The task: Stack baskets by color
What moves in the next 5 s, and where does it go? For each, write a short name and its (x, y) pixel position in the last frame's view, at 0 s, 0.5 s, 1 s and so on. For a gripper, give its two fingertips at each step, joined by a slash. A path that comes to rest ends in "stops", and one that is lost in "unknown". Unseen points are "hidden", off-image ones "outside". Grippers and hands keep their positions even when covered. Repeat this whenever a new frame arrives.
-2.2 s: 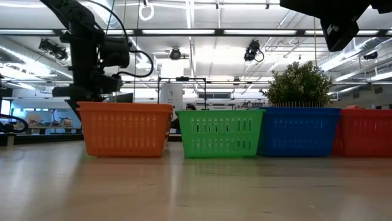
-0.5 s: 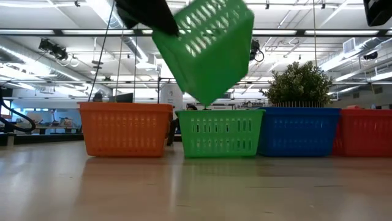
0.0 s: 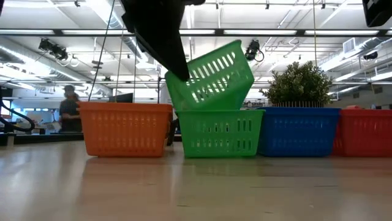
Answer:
green plastic basket: (210, 83) (218, 128) stops
black plastic basket: (153, 129) (153, 129) (153, 129) (153, 129) (149, 129) hidden hidden hidden (185, 56) (191, 62) (194, 62)
robot's left gripper: (188, 78)/(189, 77) (191, 81)/(195, 77) (139, 44)/(136, 41) (138, 91)/(138, 90) (138, 120)/(135, 123) (145, 121)/(143, 124) (148, 123)/(146, 128) (150, 130)/(149, 131) (166, 69)/(165, 69) (179, 58)/(179, 58) (184, 56)/(184, 56)
robot's right gripper: outside outside outside outside outside/(271, 8) outside/(269, 8) outside/(269, 8) outside/(269, 8) outside outside (197, 37)/(198, 40)

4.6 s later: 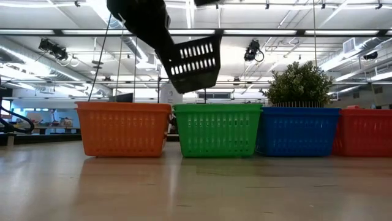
black plastic basket: (192, 63) (194, 62) (196, 62) (241, 28) hidden hidden hidden hidden hidden hidden hidden
robot's left gripper: (181, 59)/(181, 59) (184, 56)/(184, 56) (184, 56)/(183, 56) (175, 38)/(174, 35) (143, 25)/(142, 23) (142, 24)/(142, 22) (142, 24)/(142, 22) (142, 24)/(142, 22) (136, 18)/(135, 15) (78, 40)/(77, 40) (18, 101)/(17, 101)
robot's right gripper: outside (196, 39)/(197, 41) (191, 47)/(193, 48) (208, 33)/(208, 34) outside outside outside outside outside outside outside

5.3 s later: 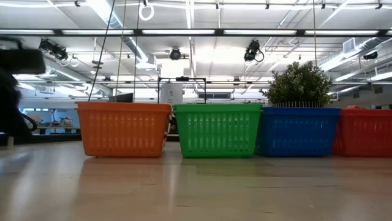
orange plastic basket: (124, 129) (126, 128) (128, 128) (130, 127) (129, 129) (129, 129) (133, 129) (136, 129) stops
robot's left gripper: (29, 140)/(29, 140) (91, 141)/(91, 141) (127, 125)/(127, 125) (134, 115)/(135, 115) (93, 123)/(93, 123) (100, 135)/(100, 135) (125, 118)/(125, 118) (104, 112)/(104, 112) (100, 53)/(100, 53) (94, 66)/(94, 66) (86, 34)/(86, 34)
robot's right gripper: outside outside outside outside outside outside outside outside outside (302, 62)/(302, 62) (306, 33)/(306, 33)

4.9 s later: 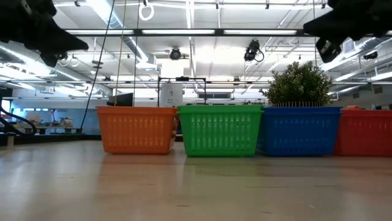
robot's left gripper: (87, 45)/(87, 45) (96, 41)/(96, 41) (105, 56)/(105, 56) (105, 58)/(104, 58) (105, 57)/(104, 57) (104, 51)/(103, 50) (98, 45)/(97, 44) stops
robot's right gripper: (300, 30)/(300, 30) (324, 39)/(324, 39) (335, 41)/(335, 41) (312, 56)/(312, 56) (314, 49)/(313, 49) stops

